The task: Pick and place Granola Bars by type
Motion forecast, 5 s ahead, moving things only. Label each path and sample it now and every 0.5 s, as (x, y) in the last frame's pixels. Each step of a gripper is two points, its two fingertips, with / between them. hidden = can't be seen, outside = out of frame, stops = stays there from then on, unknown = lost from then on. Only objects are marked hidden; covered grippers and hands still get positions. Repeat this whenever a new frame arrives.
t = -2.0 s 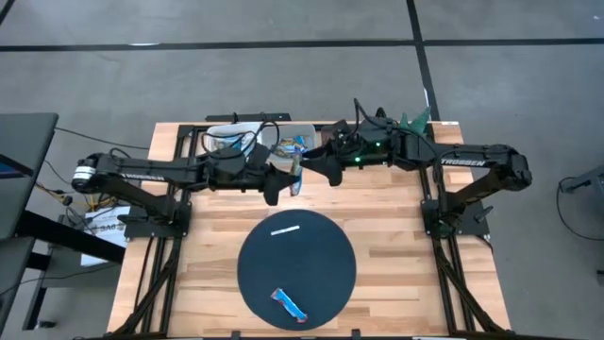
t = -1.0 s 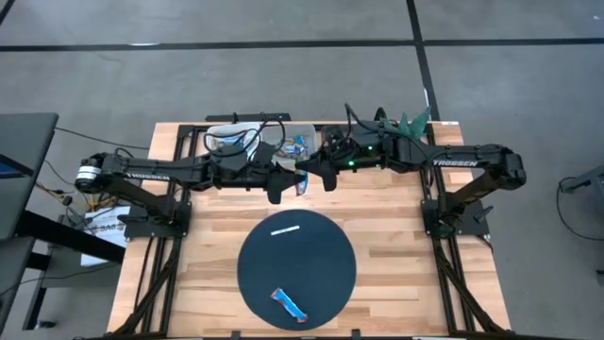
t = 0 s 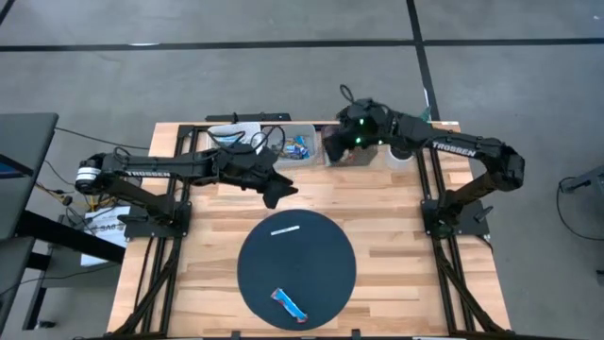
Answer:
gold and light-blue granola bar: (327, 148) (346, 143) (343, 145) stops
bright blue granola bar: (289, 305) (289, 305) (289, 305) (289, 305) (289, 305) (289, 305) (289, 305) (289, 305) (291, 304) (301, 278) (301, 193)
robot's left gripper: (293, 183)/(297, 190) (294, 195)/(296, 202) (293, 204)/(294, 211) (277, 229)/(276, 237) (264, 257)/(260, 268) (278, 282)/(272, 292) (283, 302)/(276, 312) (290, 296)/(283, 306) (289, 296)/(283, 305) (292, 287)/(291, 289) (299, 198)/(300, 199)
robot's right gripper: (321, 142)/(322, 141) (347, 114)/(349, 114) (343, 117)/(350, 115) (325, 152)/(330, 148) (321, 221)/(324, 214) (325, 235)/(328, 229) (331, 223)/(333, 216) (330, 221)/(331, 215) (329, 221)/(331, 215) (332, 220)/(334, 214) (330, 175)/(335, 172)

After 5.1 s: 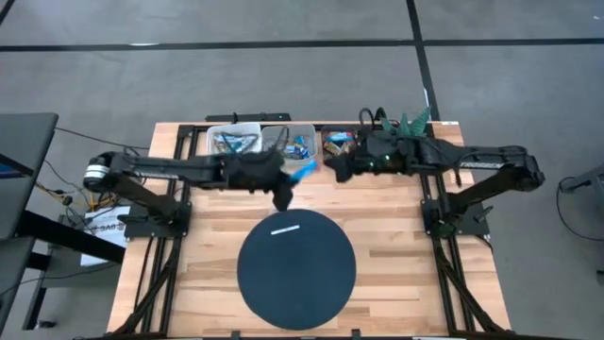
bright blue granola bar: (300, 174) (298, 158) (295, 143) (294, 138) (295, 137) (307, 140) (335, 139) (352, 143) hidden (356, 143) (356, 143)
robot's left gripper: (298, 184)/(299, 185) (295, 153)/(296, 154) (297, 150)/(298, 151) (295, 146)/(296, 148) (293, 142)/(296, 146) (284, 139)/(290, 145) (273, 134)/(278, 141) (271, 137)/(275, 144) (272, 145)/(275, 152) stops
robot's right gripper: (325, 163)/(330, 161) (304, 140)/(310, 140) (294, 138)/(298, 138) (297, 135)/(298, 135) (298, 134)/(298, 134) (308, 137)/(309, 137) (346, 126)/(347, 126) (355, 127)/(361, 125) (341, 142)/(350, 137) (363, 182)/(362, 174) (404, 189)/(399, 181)

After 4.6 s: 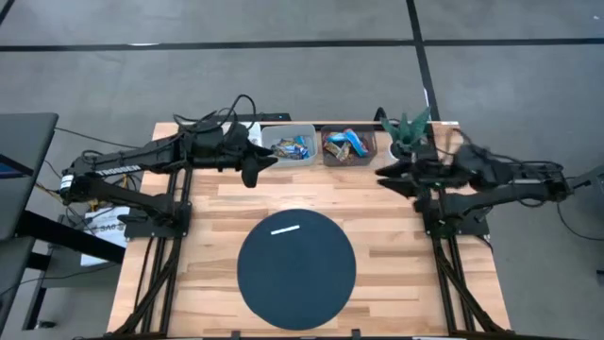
robot's left gripper: (273, 153)/(277, 159) (271, 148)/(277, 154) (272, 146)/(278, 152) (274, 151)/(278, 157) (277, 162)/(280, 170) (275, 188)/(272, 200) (253, 219)/(247, 230) (235, 234)/(228, 243) stops
robot's right gripper: (374, 181)/(372, 173) (406, 192)/(401, 183) (395, 215)/(390, 205) (385, 221)/(381, 213) (379, 226)/(376, 218) (381, 238)/(377, 230) stops

